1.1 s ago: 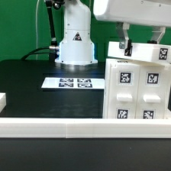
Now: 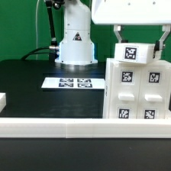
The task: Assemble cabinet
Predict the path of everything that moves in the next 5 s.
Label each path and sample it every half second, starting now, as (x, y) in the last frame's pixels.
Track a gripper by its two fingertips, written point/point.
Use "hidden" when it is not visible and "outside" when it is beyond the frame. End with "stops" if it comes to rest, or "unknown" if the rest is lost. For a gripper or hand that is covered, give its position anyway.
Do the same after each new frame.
gripper: (127, 49)/(155, 50) (132, 51)/(151, 50) (143, 51)/(145, 50) (149, 50)/(146, 48) (151, 42)/(152, 38) (143, 39)/(168, 35) (135, 40)/outside (128, 40)/outside (128, 39)/(160, 38) (141, 40)/(158, 40) (138, 49)/(142, 49)

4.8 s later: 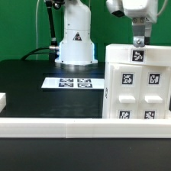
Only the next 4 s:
white cabinet top: (141, 55) (141, 55) (140, 55) (141, 55) (142, 54) (136, 53) (135, 52) (138, 52) (139, 52)
gripper: (140, 45)/(146, 46) (137, 52)/(142, 51) (136, 52)/(141, 51) (130, 51)/(147, 51) (125, 51)/(152, 51) (122, 50)/(152, 49) (121, 49)/(148, 48) (131, 49)/(148, 48) (137, 49)/(142, 49)

